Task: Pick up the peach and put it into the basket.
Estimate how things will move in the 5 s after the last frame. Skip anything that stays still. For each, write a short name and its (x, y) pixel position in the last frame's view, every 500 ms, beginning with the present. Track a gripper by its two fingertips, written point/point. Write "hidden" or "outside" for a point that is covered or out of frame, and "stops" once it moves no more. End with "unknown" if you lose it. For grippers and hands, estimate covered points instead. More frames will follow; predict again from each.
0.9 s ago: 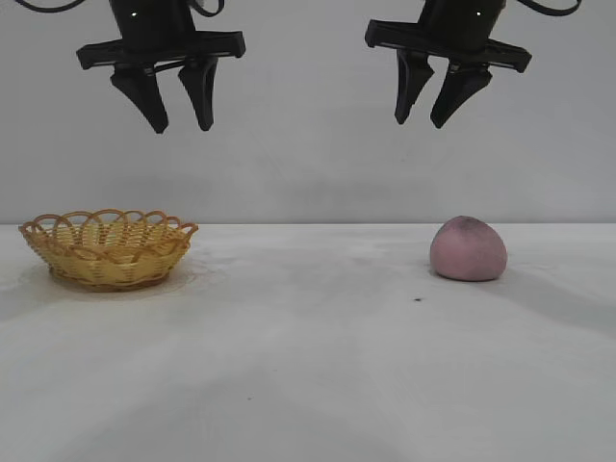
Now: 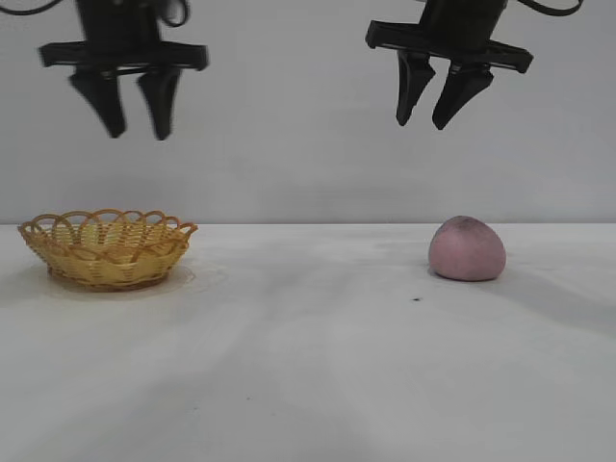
yellow woven basket: (108, 249) (108, 249) (109, 249) (167, 225) (217, 234) (262, 269) (274, 278) stops
left gripper: (115, 137)/(162, 139) (83, 175)/(128, 175) (50, 213)/(94, 212) (93, 199)/(116, 194) (121, 222)/(145, 211) (139, 273)/(180, 254) (136, 265)/(205, 230) outside outside outside outside

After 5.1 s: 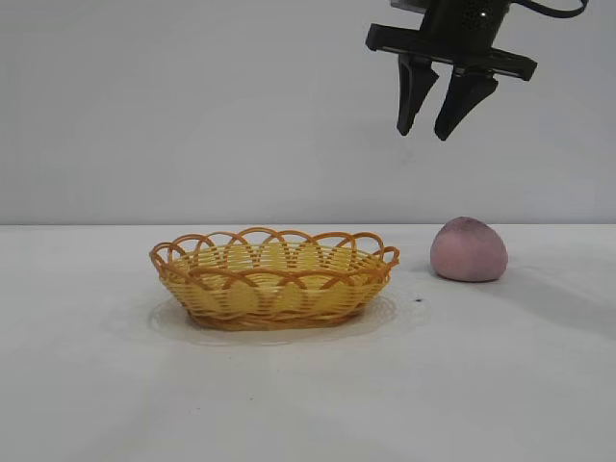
pink peach: (468, 250) (468, 250) (468, 250) (418, 194) (367, 214) (317, 237) (267, 261) stops
right gripper: (403, 135)/(443, 140) (408, 138)/(448, 142) (447, 221)/(487, 220) (410, 178)/(429, 172) (421, 171)/(453, 166) (435, 166)/(480, 162) (449, 161)/(507, 158) outside outside outside outside

